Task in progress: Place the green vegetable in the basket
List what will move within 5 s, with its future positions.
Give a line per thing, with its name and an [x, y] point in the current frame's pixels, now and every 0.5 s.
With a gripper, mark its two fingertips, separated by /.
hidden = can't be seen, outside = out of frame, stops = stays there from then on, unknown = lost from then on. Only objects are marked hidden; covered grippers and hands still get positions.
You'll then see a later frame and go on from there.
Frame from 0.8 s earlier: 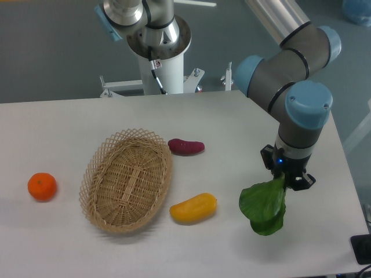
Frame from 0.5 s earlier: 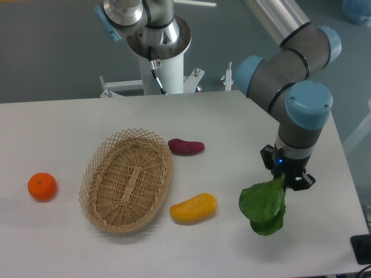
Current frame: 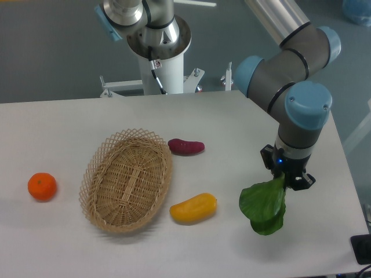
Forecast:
green bok choy with white stem: [268, 201] [258, 201] [236, 198] [192, 190] [147, 183] [123, 183] [120, 187] [124, 191] stops
gripper: [283, 187]/[277, 182] [281, 186]/[275, 181] [256, 183]/[250, 178] [212, 178]/[207, 173] [167, 171]/[162, 164] [140, 177]/[135, 168] [138, 181]/[127, 159] [150, 186]/[135, 162] [201, 198]/[179, 175] [256, 200]/[232, 176] [283, 185]/[259, 161]

